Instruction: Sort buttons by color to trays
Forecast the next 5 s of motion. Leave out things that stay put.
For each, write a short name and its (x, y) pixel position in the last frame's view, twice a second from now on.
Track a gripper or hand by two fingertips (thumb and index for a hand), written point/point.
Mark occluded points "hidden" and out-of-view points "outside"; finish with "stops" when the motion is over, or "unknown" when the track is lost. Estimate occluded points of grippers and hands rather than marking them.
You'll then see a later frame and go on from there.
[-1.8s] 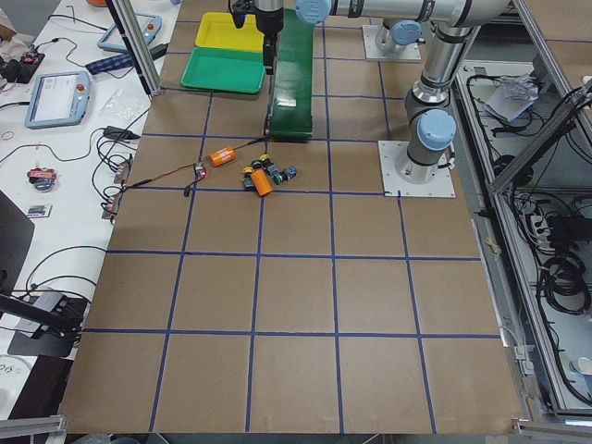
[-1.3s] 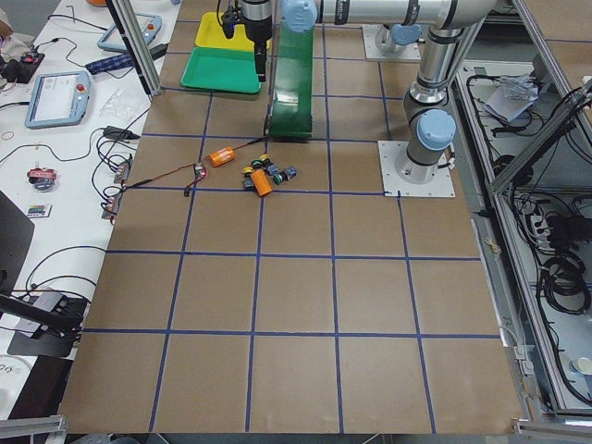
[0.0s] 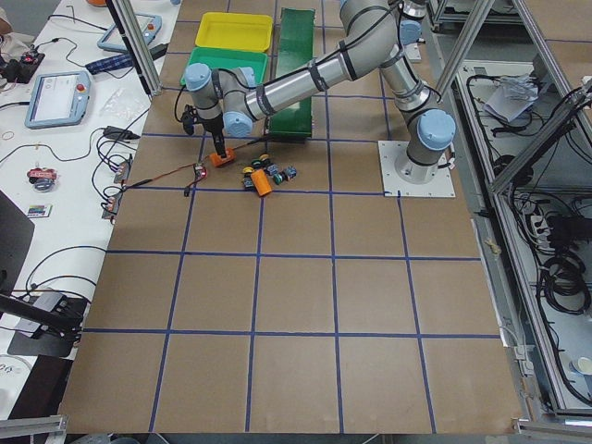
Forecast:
orange cylinder with white print: (221, 156) (224, 149) (227, 142) (240, 127) (264, 105) (281, 99) (288, 103) (292, 100) (297, 96) (297, 92) (296, 88)
robot's left gripper: (225, 157)/(222, 139) (226, 167)/(223, 152) (225, 162)/(223, 152) (243, 126)/(246, 116) (267, 102)/(277, 96) (274, 105)/(286, 102) (282, 108)/(294, 106) (278, 101)/(299, 98) (266, 96)/(289, 92) (248, 124)/(270, 113) (245, 164)/(266, 150)

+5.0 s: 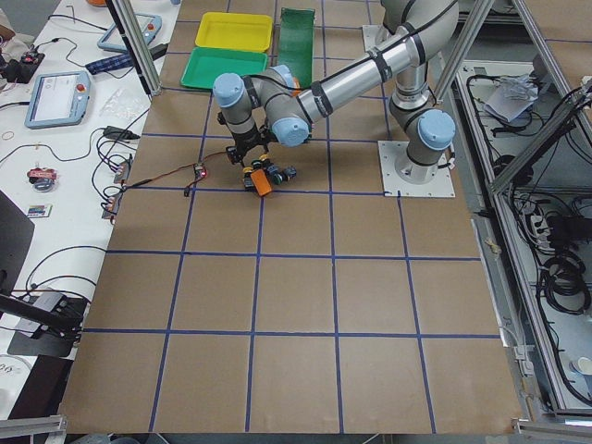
orange cylinder with white print: (296, 88) (296, 85) (295, 81) (295, 80) hidden hidden hidden hidden (295, 61) (296, 58) (296, 55)
plain orange cylinder: (262, 182) (262, 182) (262, 182) (263, 165) (270, 134) (286, 112) (291, 105) (291, 105) (291, 105) (291, 102) hidden
robot's left gripper: (245, 166)/(266, 152) (246, 185)/(268, 172) (252, 185)/(271, 172) (252, 173)/(264, 166) (263, 121)/(277, 118) (283, 104)/(295, 104) (285, 107)/(297, 106) (280, 104)/(302, 102) (270, 119)/(292, 111) (265, 163)/(279, 146) (282, 175)/(282, 155)

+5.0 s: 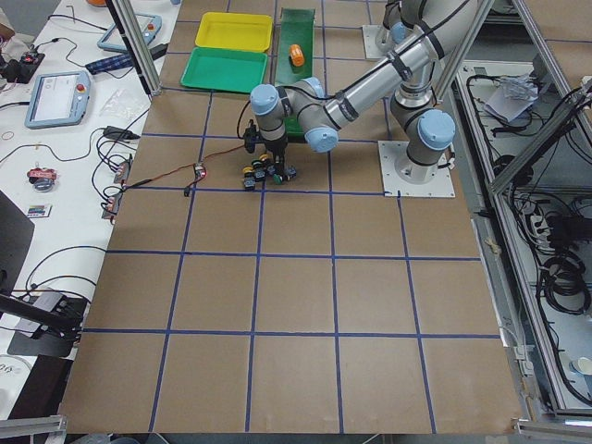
orange cylinder with white print: (296, 55) (296, 52) (297, 49) (297, 46) (297, 44) hidden hidden hidden (297, 33) (297, 30) (298, 27)
plain orange cylinder: hidden hidden hidden (293, 88) (293, 85) (294, 82) (294, 79) hidden hidden hidden (294, 64)
green push button: (285, 175) (284, 174) (283, 173) (282, 163) (281, 143) (283, 125) (285, 108) (286, 103) hidden hidden (287, 91)
robot's left gripper: (283, 175)/(283, 155) (289, 180)/(285, 161) (285, 181)/(283, 169) (283, 172)/(282, 164) (275, 131)/(277, 123) (280, 111)/(283, 104) (283, 110)/(287, 101) (268, 115)/(276, 98) (242, 152)/(256, 134) (233, 178)/(252, 163) (234, 190)/(255, 178)

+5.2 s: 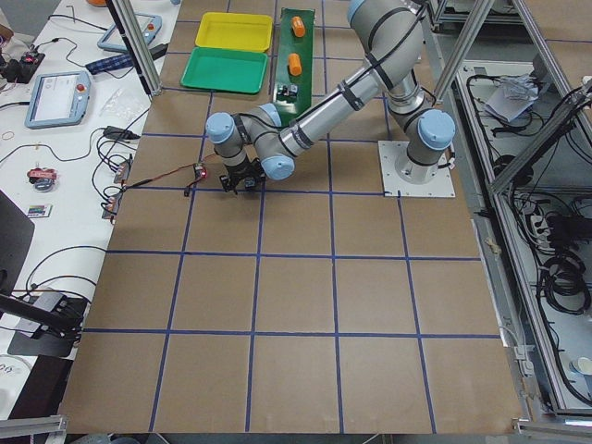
orange cylinder with white print: (298, 26) (298, 23) (298, 21) (298, 18) (299, 15) (299, 13) (299, 11) (299, 9) (300, 8) (297, 4) (293, 3)
plain orange cylinder: (294, 64) (294, 61) (294, 57) (295, 54) (295, 51) (295, 48) hidden hidden hidden hidden hidden
green push button: (287, 91) (287, 88) (287, 85) (288, 81) (288, 77) hidden hidden hidden hidden hidden hidden
yellow push button: (249, 179) (249, 179) (247, 177) (245, 175) (243, 173) (256, 142) (270, 125) (279, 118) (289, 110) (291, 106) (291, 104)
human hand: outside outside outside outside outside outside outside outside (18, 50)/(13, 55) (24, 51)/(25, 54) (27, 52)/(32, 54)
robot's left gripper: (237, 193)/(259, 181) (241, 194)/(263, 184) (240, 191)/(262, 184) (244, 189)/(256, 186) (238, 185)/(249, 182) (259, 156)/(265, 148) (284, 122)/(286, 114) (299, 113)/(296, 106) (303, 115)/(297, 103) (289, 114)/(283, 96) (264, 136)/(263, 116)
robot's right gripper: outside outside outside outside outside outside outside (310, 6)/outside (301, 20)/(300, 7) (292, 41)/(291, 28) (289, 54)/(288, 40)

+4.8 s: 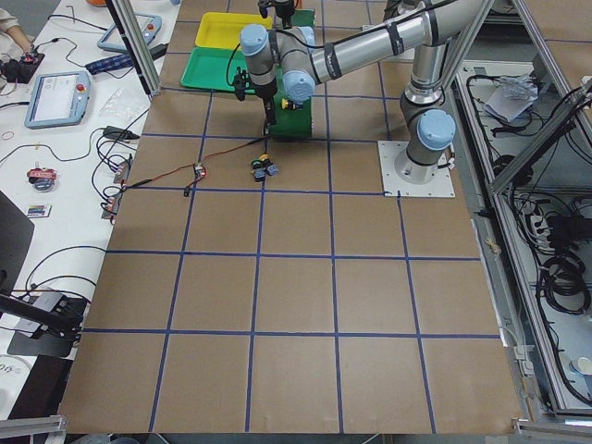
plain orange cylinder: hidden hidden (296, 31) (296, 28) (296, 26) (296, 23) (297, 20) (297, 18) (297, 15) stops
green push button: hidden hidden (288, 53) (282, 47) (267, 42) (251, 49) (240, 63) stops
yellow push button: (291, 104) hidden hidden (293, 92) (293, 90) (294, 87) (294, 84) (294, 80) hidden hidden hidden
green push button: (258, 170) (258, 170) (258, 170) (258, 170) (258, 170) (258, 170) (258, 170) (258, 167) (268, 148) (279, 128) (289, 109)
robot's left gripper: (274, 124)/(272, 104) (258, 153)/(256, 133) (255, 174)/(254, 154) (256, 181)/(255, 161) (256, 182)/(255, 162) (255, 181)/(254, 161) (258, 181)/(256, 162) (260, 178)/(258, 161) (258, 155)/(257, 139) (284, 123)/(286, 108) (290, 117)/(292, 101)
robot's right gripper: (290, 48)/(289, 35) (288, 59)/(287, 46) (288, 63)/(287, 53) (284, 57)/(284, 51) (261, 46)/(261, 40) (237, 58)/(237, 52) (237, 65)/(238, 57) (237, 59)/(238, 44) (254, 34)/(255, 19) (283, 13)/outside (295, 14)/(297, 2)

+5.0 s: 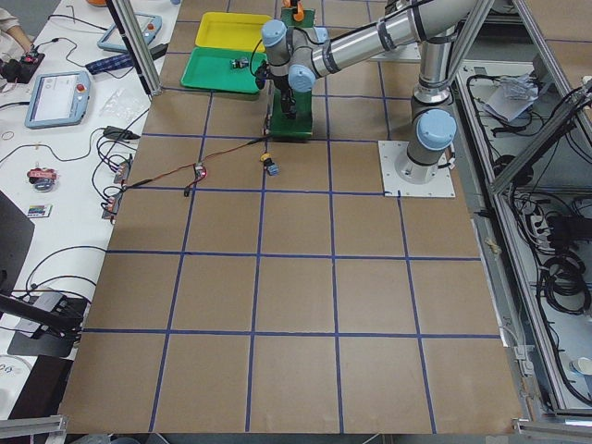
plain orange cylinder: (298, 11) (298, 8) (298, 7) (298, 6) hidden hidden hidden hidden (289, 4) stops
yellow push button: hidden hidden hidden (295, 63) (295, 60) (292, 54) (278, 39) (265, 24) (252, 13) (246, 24) (245, 27)
green push button: (290, 107) (290, 105) hidden hidden hidden (291, 92) hidden hidden hidden hidden hidden
yellow push button: (269, 165) (269, 165) (269, 165) (269, 165) (269, 165) (270, 162) (272, 150) (274, 138) (277, 125) (287, 108) (287, 105)
robot's left gripper: (290, 116)/(291, 100) (278, 110)/(279, 93) (267, 145)/(261, 126) (272, 174)/(263, 156) (271, 176)/(262, 158) (272, 174)/(263, 155) (274, 174)/(266, 156) (272, 165)/(267, 150) (283, 129)/(280, 113) (292, 115)/(292, 100) (287, 115)/(286, 100)
robot's right gripper: (294, 15)/(297, 3) (288, 27)/(290, 15) (287, 38)/(288, 26) (289, 52)/(288, 40) (292, 62)/(291, 50) (296, 65)/(295, 56) (294, 54)/(294, 47) (275, 22)/(276, 15) (249, 20)/(250, 14) (245, 26)/(246, 18) (249, 14)/(252, 1)

